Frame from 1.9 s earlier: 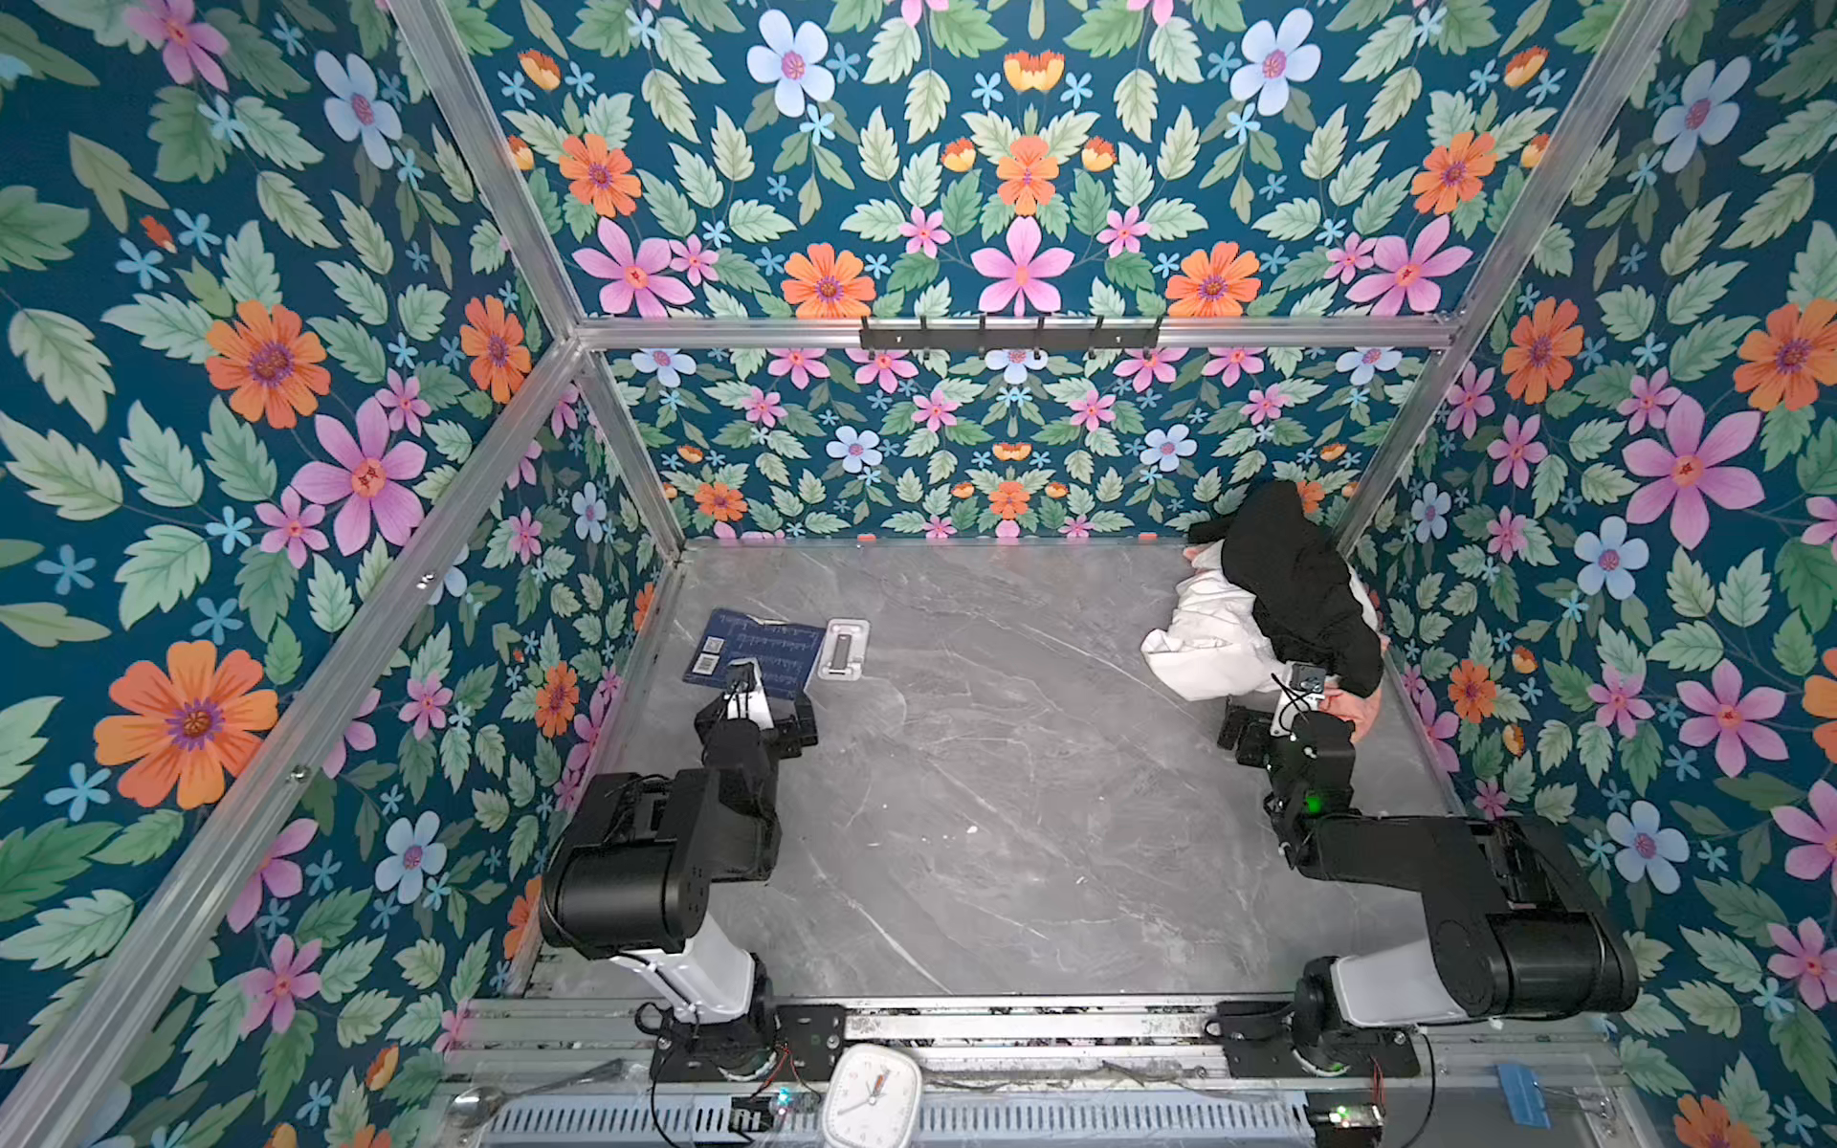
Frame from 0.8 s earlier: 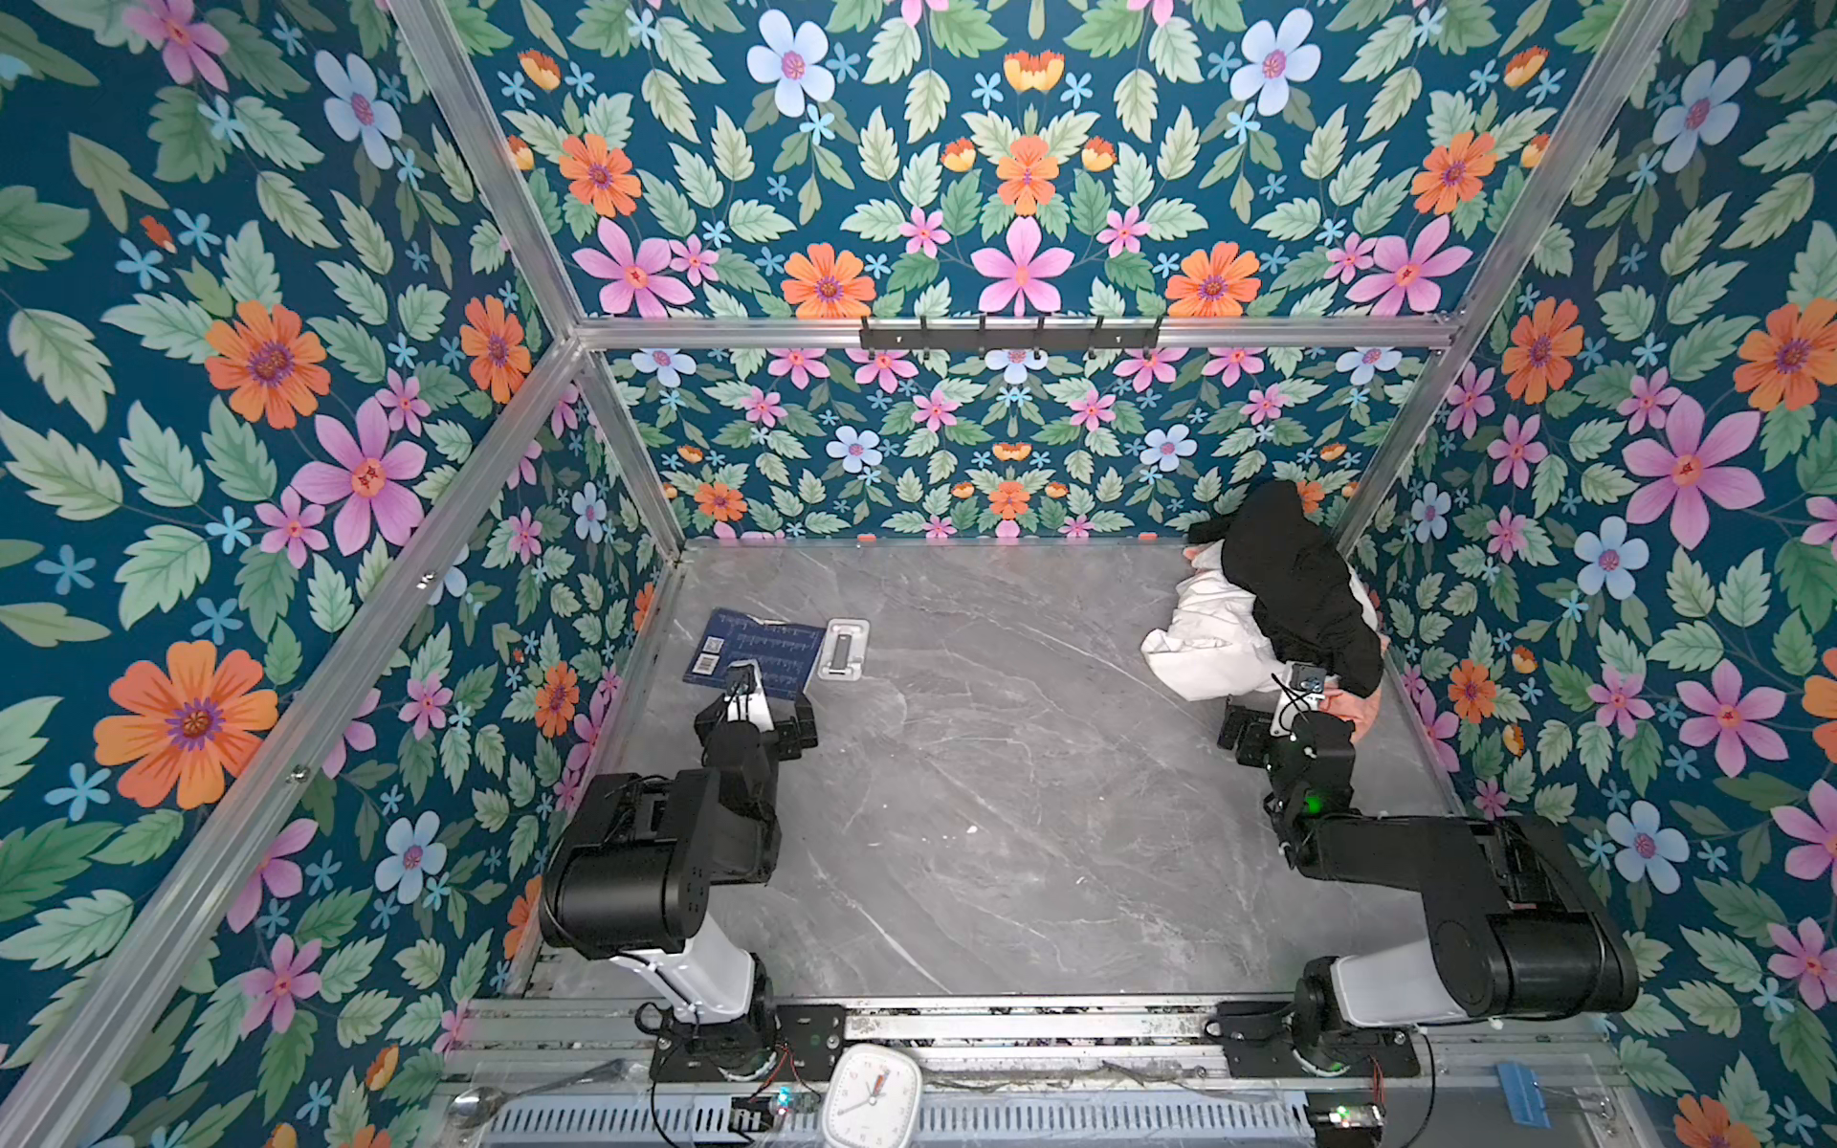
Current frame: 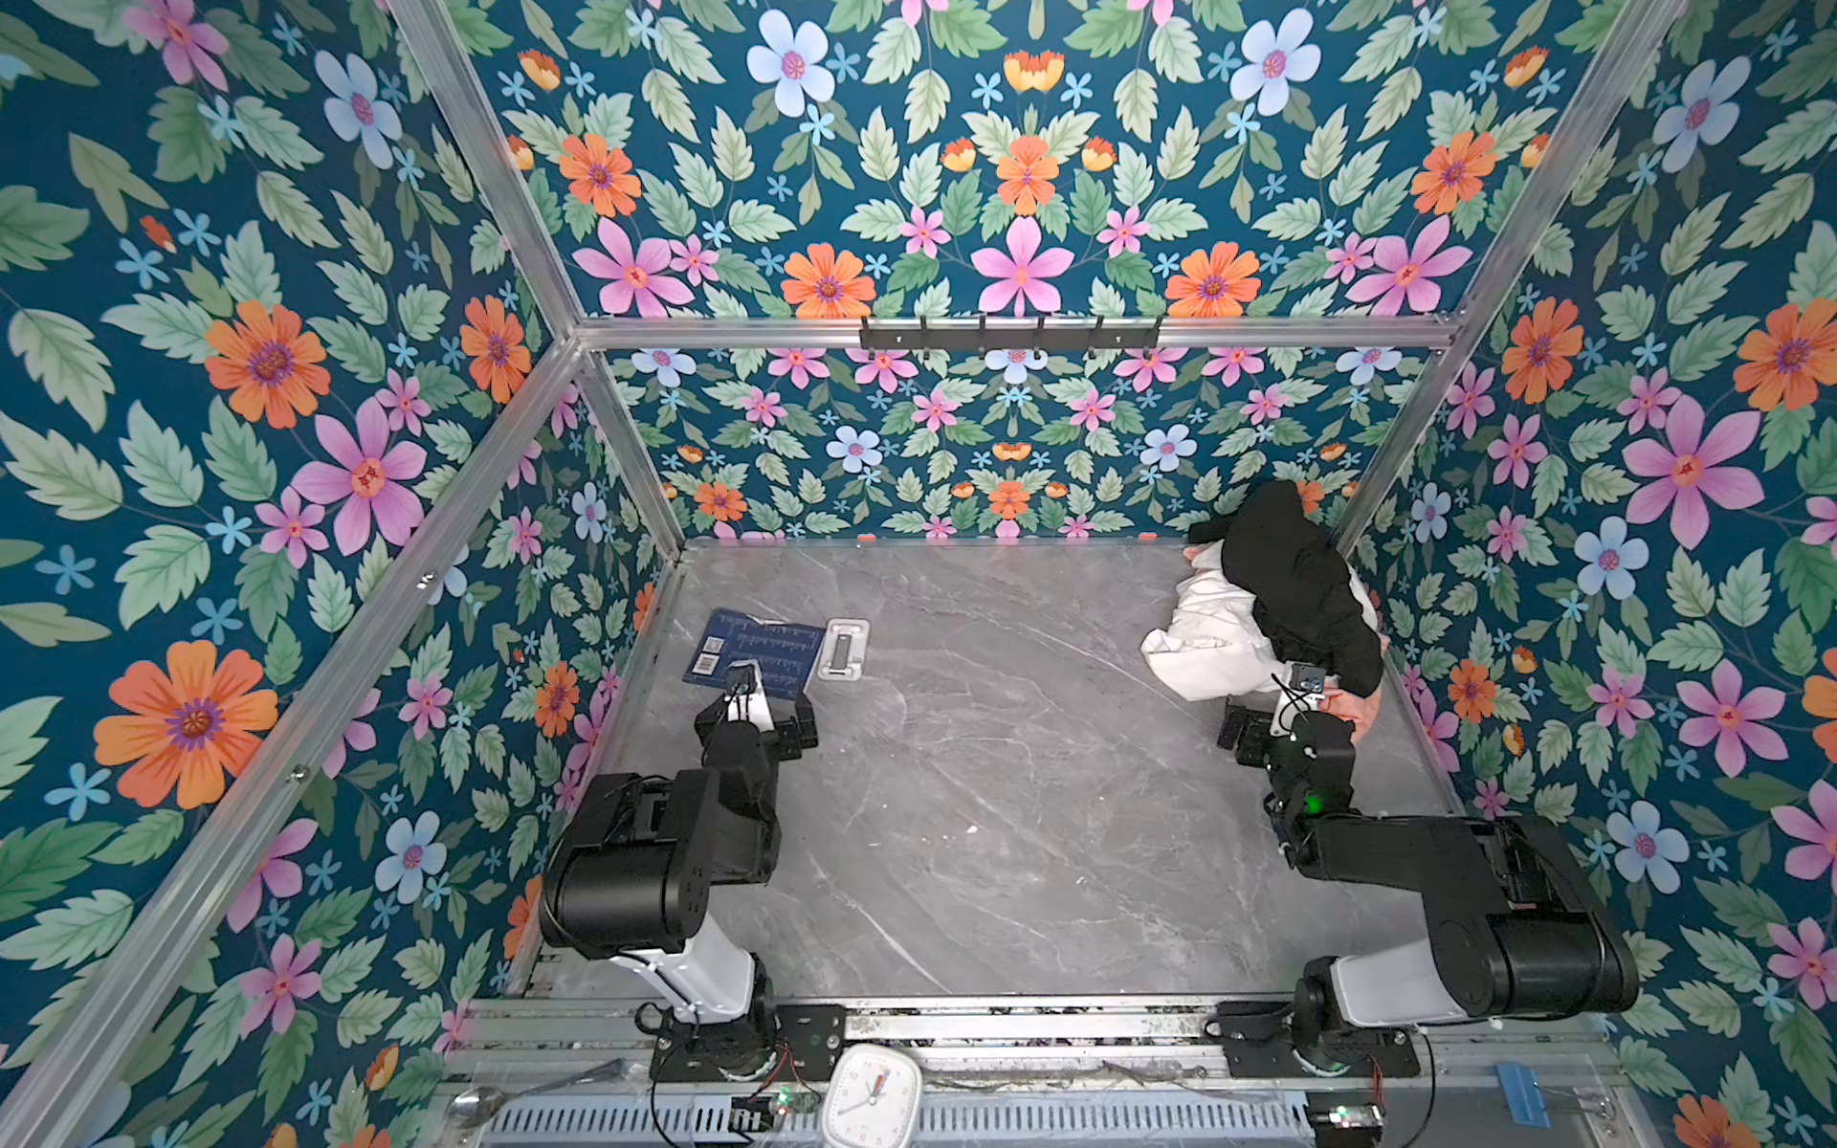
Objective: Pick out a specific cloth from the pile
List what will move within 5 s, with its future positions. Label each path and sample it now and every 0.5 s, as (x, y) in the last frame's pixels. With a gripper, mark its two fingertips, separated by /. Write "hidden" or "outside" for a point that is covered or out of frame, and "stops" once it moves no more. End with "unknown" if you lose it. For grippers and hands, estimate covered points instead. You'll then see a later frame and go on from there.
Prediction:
robot's left gripper: (727, 697)/(798, 689) (727, 697)/(798, 690) (716, 687)/(790, 674) (749, 657)/(823, 650) (799, 630)/(871, 625) (855, 630)/(922, 627) (902, 622)/(967, 623) (919, 624)/(983, 628) (926, 626)/(990, 629) (928, 632)/(992, 635) (940, 633)/(1004, 638)
robot's right gripper: (1229, 700)/(1300, 711) (1229, 700)/(1300, 711) (1227, 698)/(1299, 707) (1244, 647)/(1318, 666) (1217, 667)/(1274, 705) (1214, 670)/(1261, 712) (1230, 672)/(1264, 711) (1223, 676)/(1246, 706) (1224, 690)/(1227, 693) (1226, 670)/(1227, 672) (1231, 630)/(1232, 632)

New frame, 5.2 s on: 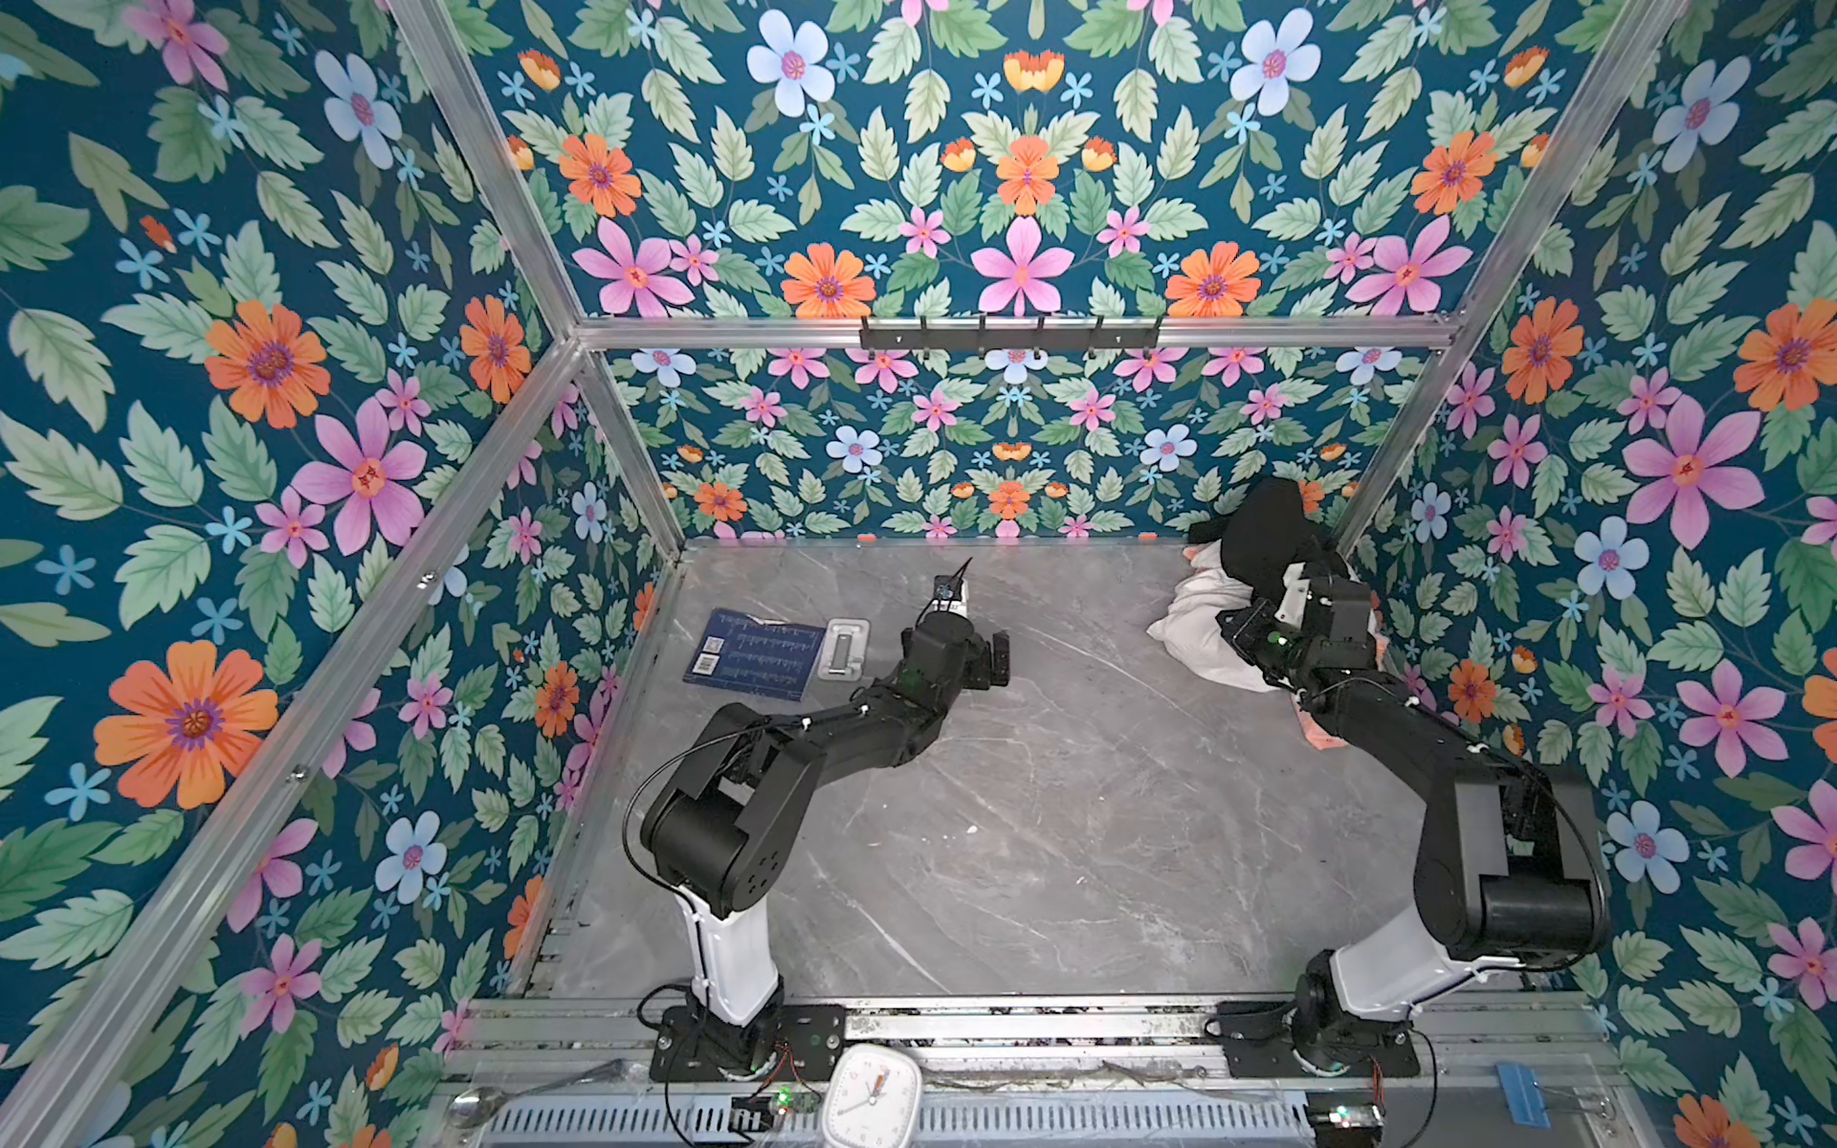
white cloth: (1237, 626) (1233, 614) (1231, 604) (1231, 598) (1231, 593) (1231, 590) (1234, 583) stops
salmon pink cloth: (1309, 680) (1296, 686) (1291, 686) (1288, 686) (1284, 685) (1279, 683) (1276, 683) (1271, 683) (1260, 685) (1243, 690) (1214, 708)
robot's left gripper: (939, 633)/(1004, 638) (942, 636)/(1006, 642) (997, 624)/(1058, 639) (1091, 597)/(1135, 629) (1156, 585)/(1193, 626) (1171, 575)/(1206, 607) (1188, 585)/(1195, 591) (1208, 558)/(1209, 559) (1212, 537)/(1214, 538) (1227, 529)/(1228, 531) (1243, 512)/(1245, 514)
robot's right gripper: (1219, 614)/(1221, 616) (1226, 573)/(1227, 574) (1218, 554)/(1220, 555) (1212, 537)/(1213, 537) (1216, 531)/(1218, 532) (1222, 525)/(1224, 525) (1229, 521)/(1231, 522) (1249, 503)/(1251, 504) (1263, 485)/(1265, 485) (1276, 469)/(1278, 469) (1294, 448)/(1295, 448)

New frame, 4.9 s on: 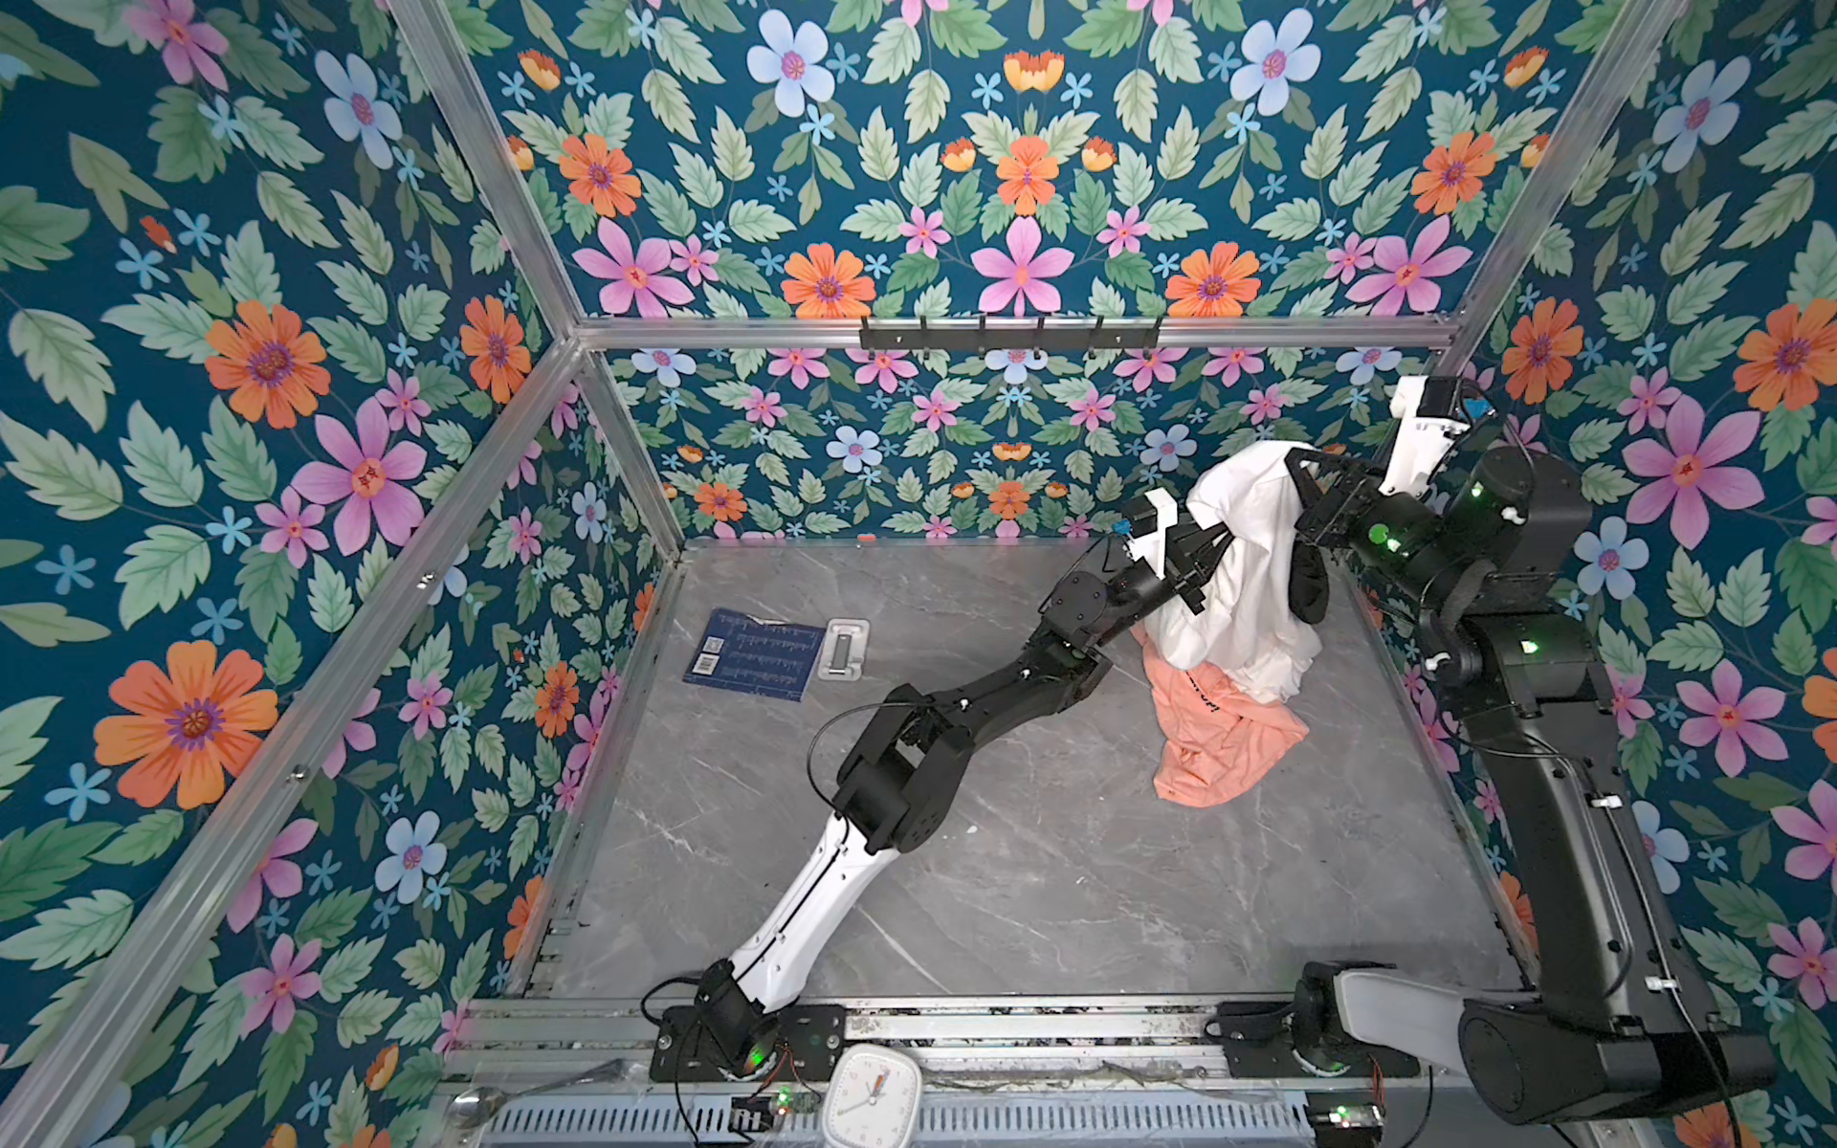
white cloth: (1237, 574) (1237, 577) (1249, 565) (1240, 563) (1234, 560) (1228, 559) (1229, 553) (1239, 549) (1217, 537) (1171, 534) (1129, 544)
black cloth: (1300, 557) (1303, 563) (1312, 540) (1320, 594) (1320, 631) stops
robot's left gripper: (1241, 516)/(1242, 517) (1246, 494)/(1248, 496) (1247, 482)/(1249, 483) (1249, 472)/(1250, 473) (1244, 461)/(1246, 463) (1242, 440)/(1243, 442) (1248, 423)/(1250, 425) (1251, 405)/(1253, 408) (1247, 389)/(1249, 391) (1211, 379)/(1213, 381) (1138, 393)/(1141, 396)
robot's right gripper: (1291, 453)/(1293, 453) (1309, 430)/(1312, 431) (1326, 392)/(1328, 393) (1316, 380)/(1319, 380) (1315, 377)/(1318, 377) (1330, 351)/(1332, 351) (1350, 334)/(1352, 334) (1345, 312)/(1348, 312) (1308, 288)/(1310, 288) (1261, 293)/(1263, 293) (1187, 315)/(1189, 315)

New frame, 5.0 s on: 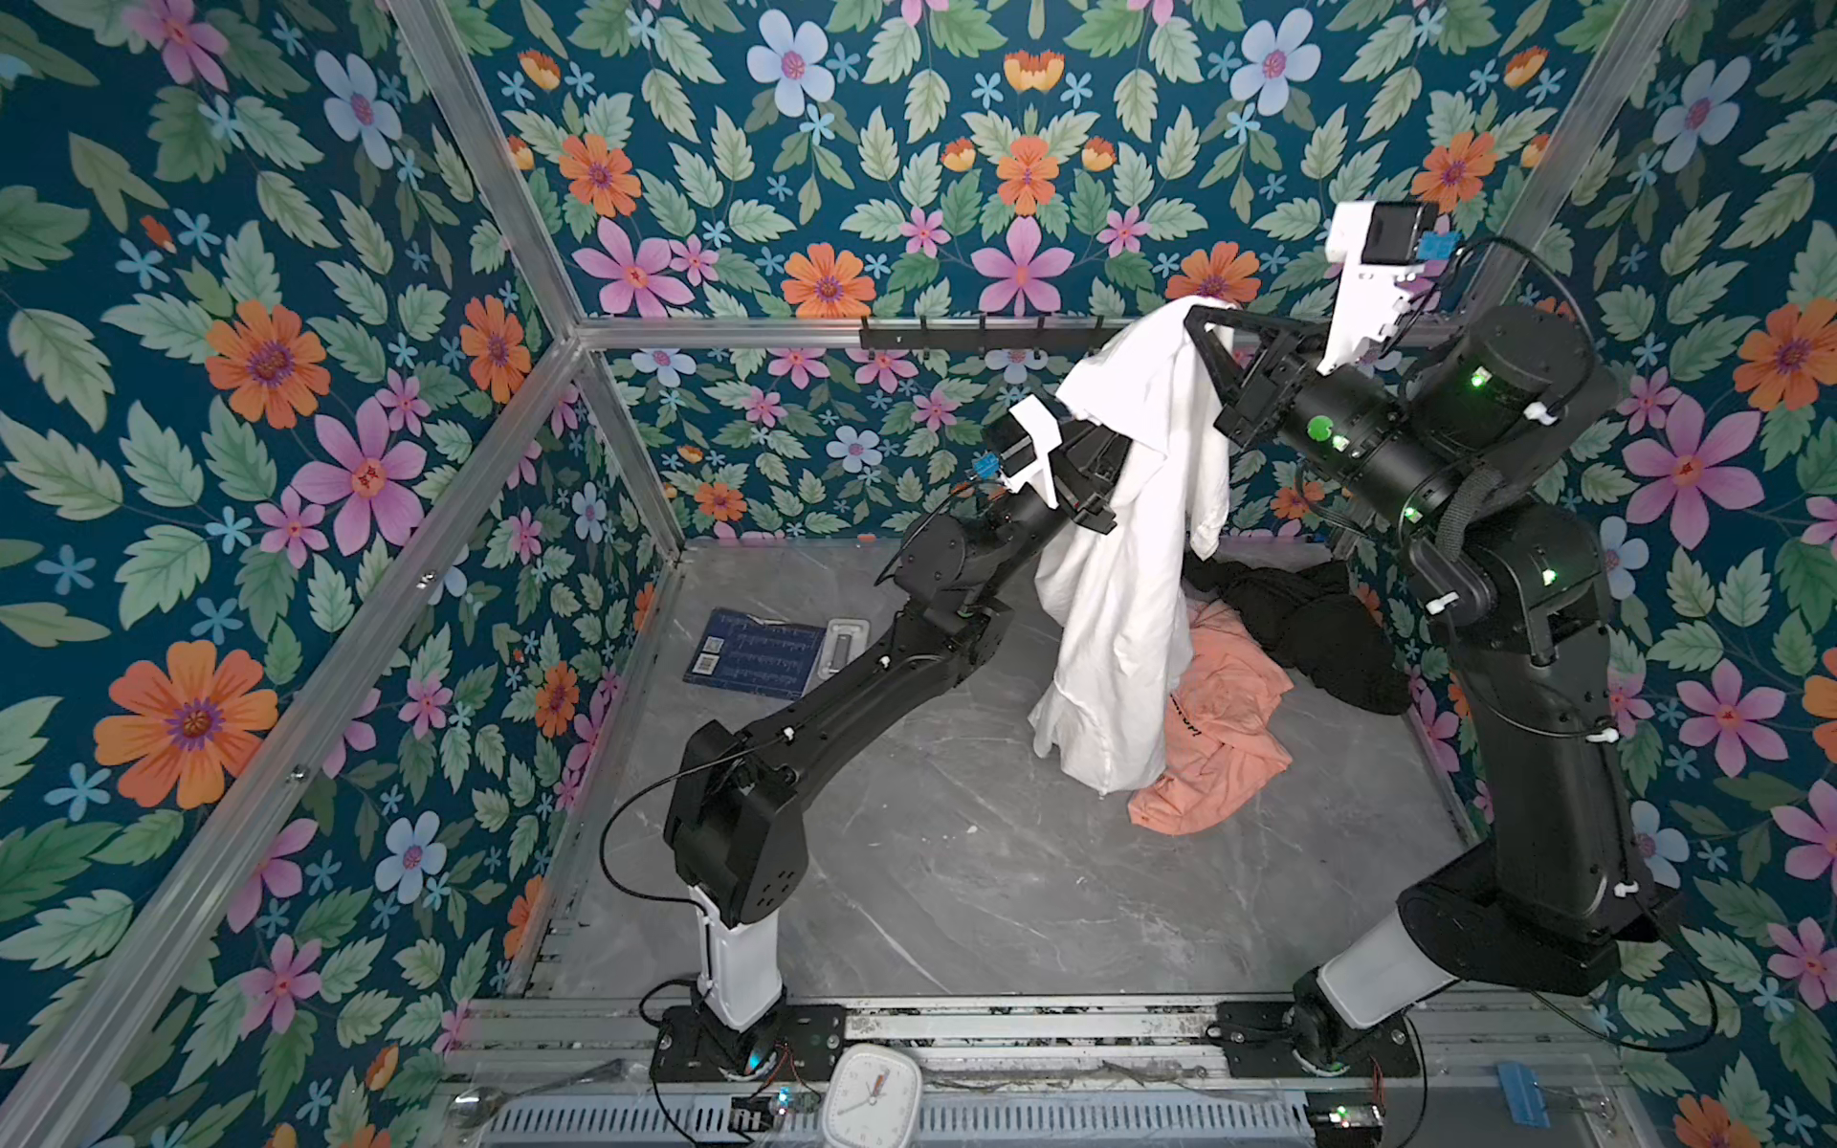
white cloth: (1134, 542) (1078, 566) (1047, 575) (1015, 582) (987, 586) (982, 629) (987, 664) (993, 706) stops
robot's left gripper: (1143, 392)/(1146, 394) (1080, 417)/(1083, 419) (1029, 425)/(1031, 427) (968, 423)/(971, 424) (949, 422)/(951, 424) (943, 495)/(945, 496) (927, 580)/(929, 581) (914, 657)/(916, 657) (904, 706)/(907, 707) (884, 715)/(890, 715) (836, 692)/(902, 684)
robot's right gripper: (1192, 313)/(1194, 312) (1123, 353)/(1126, 353) (1087, 381)/(1089, 381) (1055, 387)/(1057, 387) (1033, 388)/(1035, 388) (1035, 461)/(1037, 461) (1047, 533)/(1049, 533) (1040, 608)/(1042, 609) (1025, 627)/(1026, 627) (998, 614)/(1000, 614) (990, 576)/(1032, 578)

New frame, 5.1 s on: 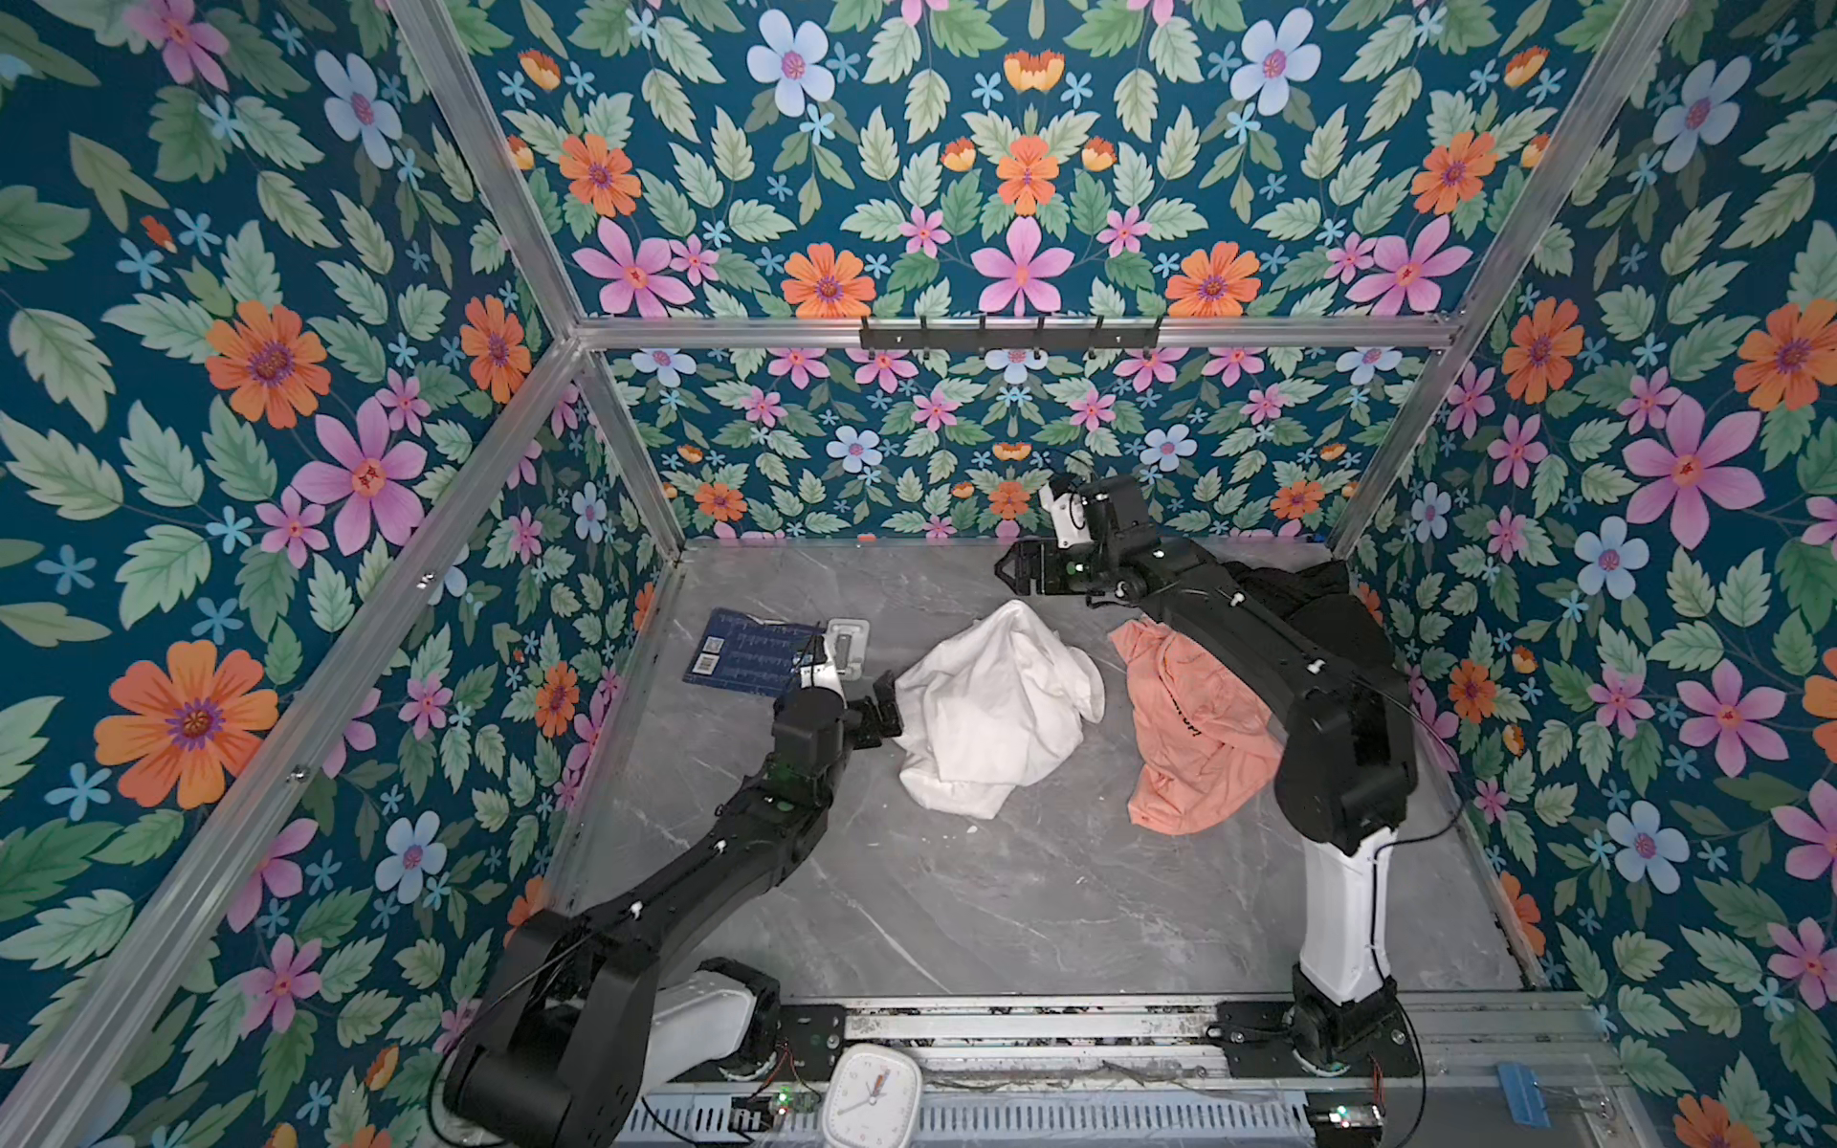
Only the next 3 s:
robot's left gripper: (821, 687)/(891, 678) (714, 733)/(784, 721) (711, 705)/(773, 691) stops
robot's right gripper: (997, 570)/(1048, 569) (1122, 660)/(1189, 638) (1196, 666)/(1269, 664) (1195, 658)/(1266, 657) (1193, 676)/(1268, 672) (1219, 690)/(1295, 691) (1238, 712)/(1307, 724)

